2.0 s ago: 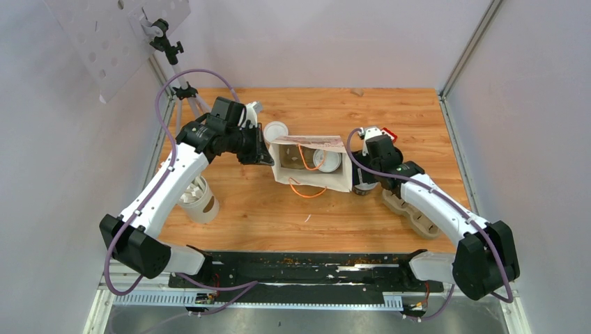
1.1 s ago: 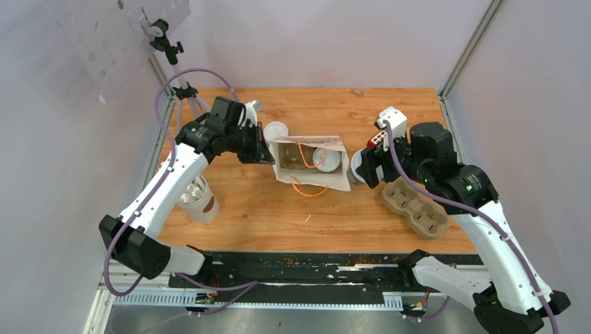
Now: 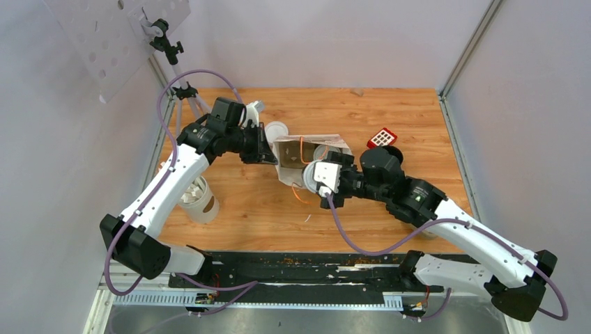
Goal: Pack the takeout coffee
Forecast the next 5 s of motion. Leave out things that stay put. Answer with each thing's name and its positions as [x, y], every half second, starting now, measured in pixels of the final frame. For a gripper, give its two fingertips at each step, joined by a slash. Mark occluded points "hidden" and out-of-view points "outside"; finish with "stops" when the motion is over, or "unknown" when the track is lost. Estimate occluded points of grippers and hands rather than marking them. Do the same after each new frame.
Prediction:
paper bag with orange handles: [312, 161] [312, 161] [309, 155] [308, 154] [306, 155] [304, 157] [302, 158] stops
coffee cup with white lid: [316, 176] [308, 168] [301, 166] [298, 163] [297, 167] [292, 165] [287, 163] [284, 163] stops
coffee cup with white lid: [326, 156] [327, 154] [320, 149] [316, 145] [316, 148] hidden hidden hidden hidden hidden hidden
robot's left gripper: [277, 161]/[277, 161] [277, 162]/[277, 162] [279, 162]/[279, 162] [278, 164]/[278, 164] [274, 169]/[274, 169] [271, 174]/[271, 174] [271, 174]/[271, 174] [270, 175]/[270, 175] [269, 176]/[269, 176] stops
robot's right gripper: [317, 191]/[321, 163] [309, 183]/[309, 158] [301, 181]/[299, 157] [301, 173]/[299, 149] [301, 181]/[295, 158] [297, 177]/[290, 156] [292, 172]/[283, 153] [291, 173]/[281, 154] [290, 172]/[281, 154] [285, 168]/[278, 149] [284, 169]/[277, 151]

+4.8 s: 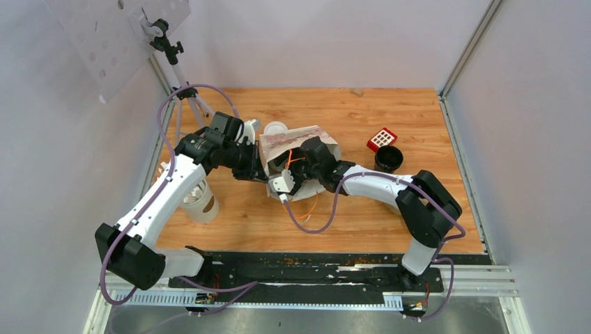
paper bag with orange handles: [299, 161] [297, 160] [296, 159] [295, 159] [294, 158] [293, 157] [292, 156] stops

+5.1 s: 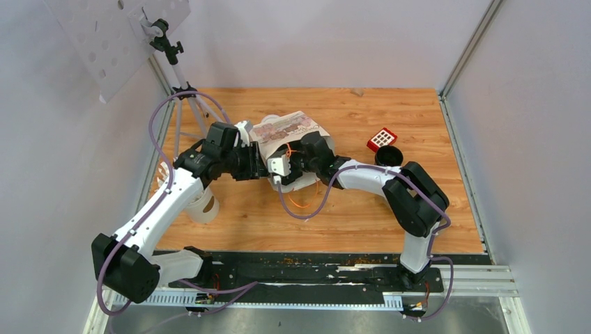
robot's right gripper: [283, 166]/[280, 145] [282, 166]/[281, 145] [282, 163]/[282, 142] [278, 155]/[279, 145] [273, 151]/[274, 145] [268, 146]/[269, 141] [263, 143]/[265, 139] stops

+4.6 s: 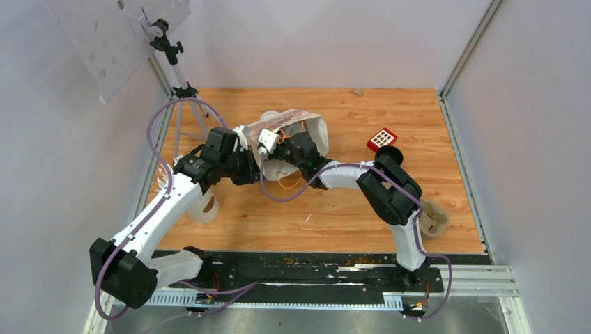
robot's left gripper: [265, 179]/[265, 179] [259, 171]/[268, 169] [256, 170]/[266, 168] [263, 166]/[264, 166] [265, 166]/[265, 166] [261, 167]/[268, 166] [263, 167]/[266, 166] [266, 166]/[266, 166] stops
robot's right gripper: [265, 138]/[267, 135] [265, 138]/[266, 136] [265, 138]/[266, 136] [265, 138]/[266, 136] [265, 138]/[267, 135] [266, 138]/[267, 135] [267, 137]/[268, 134] [267, 141]/[271, 134] [271, 142]/[275, 134] [279, 143]/[282, 136] [287, 143]/[291, 135]

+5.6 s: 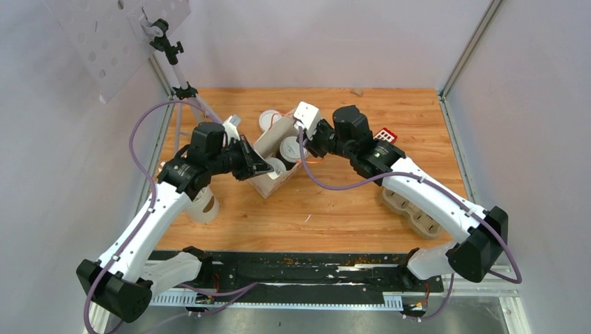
white wrapped straw: hidden hidden hidden hidden hidden [197, 187] [197, 187] [197, 187] [192, 159] [204, 128] [228, 122]
robot's left gripper: [272, 168]/[272, 168] [271, 172]/[271, 172] [263, 176]/[267, 172] [247, 168]/[266, 158] [208, 158]/[235, 154] [194, 163]/[217, 159] [195, 165]/[212, 163] [203, 164]/[203, 164] [193, 131]/[193, 131] [191, 114]/[191, 114] [193, 92]/[193, 92]
robot's right gripper: [299, 140]/[303, 132] [306, 134]/[312, 125] [314, 134]/[325, 122] [318, 149]/[347, 137] [352, 155]/[382, 155] [342, 147]/[371, 142] [344, 137]/[373, 128] [342, 131]/[371, 122] [341, 131]/[370, 121] [337, 131]/[365, 121] [336, 127]/[365, 118]

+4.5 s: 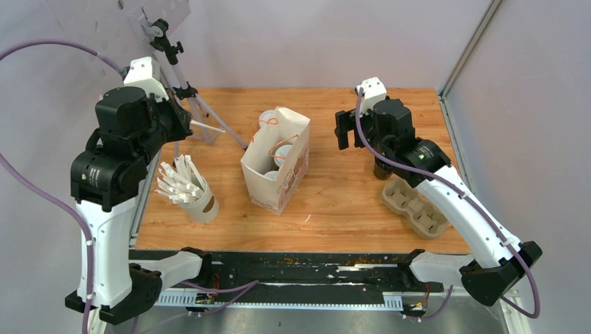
white wrapped straw: [205, 125] [230, 122] [256, 118] [271, 118] [276, 129] hidden hidden hidden hidden hidden hidden
robot's left gripper: [190, 113]/[190, 113] [196, 88]/[196, 88] [238, 90]/[238, 90] [245, 108]/[245, 108] [249, 128]/[255, 128] [244, 122]/[254, 125] [194, 132]/[222, 125] [192, 168]/[213, 163] [189, 171]/[201, 167] [191, 158]/[195, 156] [186, 157]/[193, 155]

